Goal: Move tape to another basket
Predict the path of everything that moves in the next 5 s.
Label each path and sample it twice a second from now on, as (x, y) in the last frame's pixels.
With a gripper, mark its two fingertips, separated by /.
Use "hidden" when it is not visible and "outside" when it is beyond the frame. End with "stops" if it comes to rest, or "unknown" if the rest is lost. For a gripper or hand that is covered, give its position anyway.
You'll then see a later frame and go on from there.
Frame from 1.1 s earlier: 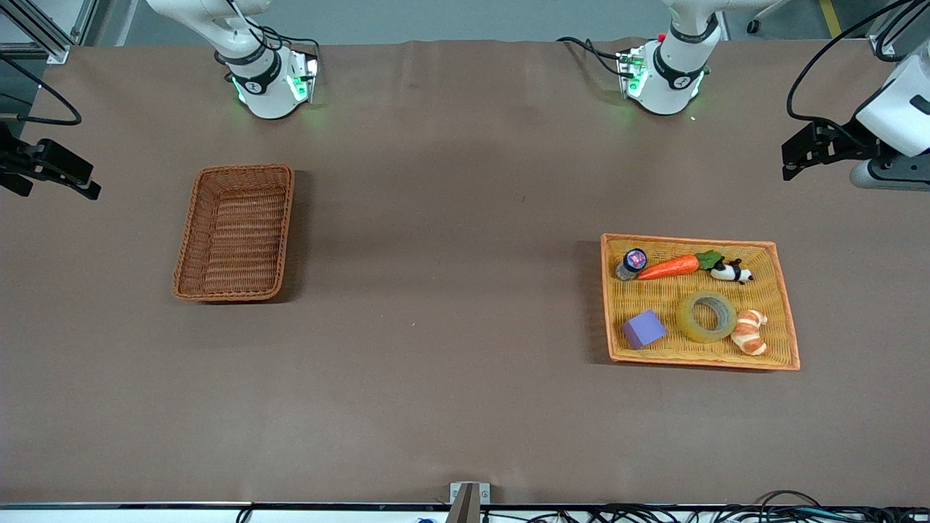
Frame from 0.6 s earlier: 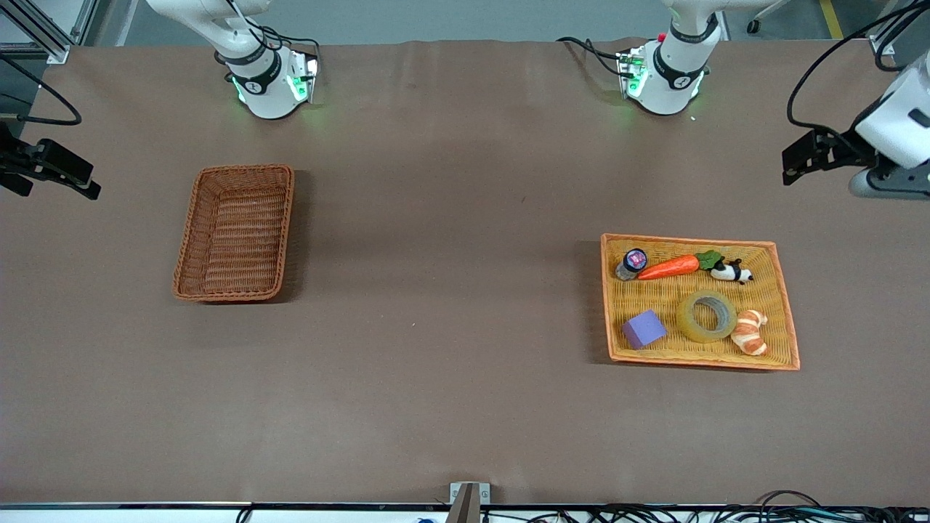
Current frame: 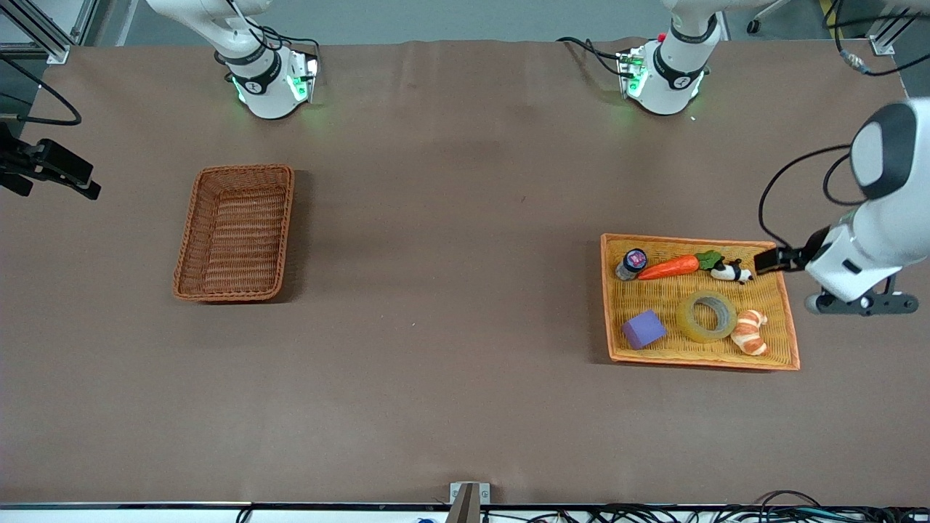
yellowish tape roll: (706, 317) (706, 317) (706, 317) (706, 317) (699, 324) (596, 290) (523, 276) (451, 262) (427, 257) stops
robot's left gripper: (760, 269)/(813, 269) (725, 304)/(766, 298) (716, 314)/(748, 307) (715, 313)/(732, 309) (723, 320)/(733, 319) (616, 288)/(627, 289) (483, 256)/(492, 257) (440, 248)/(450, 249) (429, 258)/(465, 262) (576, 270)/(631, 264) (749, 216)/(814, 210)
robot's right gripper: (32, 190)/(95, 193) (32, 190)/(95, 193) (32, 190)/(95, 193) (32, 190)/(95, 193) (32, 190)/(95, 194) (32, 190)/(95, 194) (32, 190)/(95, 193) (32, 190)/(95, 193) (77, 199)/(134, 197) (286, 246)/(336, 237) (399, 260)/(438, 250)

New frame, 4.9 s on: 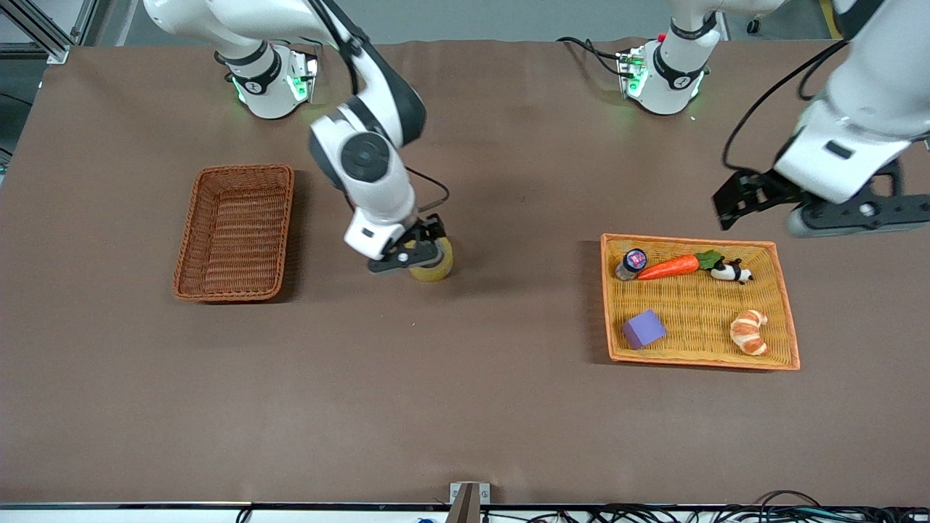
yellowish tape roll: (427, 257) (427, 257) (387, 254) (344, 251) (231, 244) (237, 234) (243, 236) stops
robot's left gripper: (727, 224)/(793, 219) (798, 214)/(862, 213) (788, 192)/(852, 195) (772, 174)/(833, 178) (775, 183)/(836, 187) (768, 178)/(828, 179) (769, 177)/(830, 178) stops
robot's right gripper: (391, 253)/(432, 243) (396, 265)/(431, 256) (410, 260)/(419, 257) (312, 254)/(322, 252) (204, 252)/(213, 249) (212, 244)/(220, 241) (217, 246)/(226, 242) (210, 246)/(232, 237) (151, 242)/(196, 229) (67, 218)/(127, 216) (22, 189)/(84, 190)

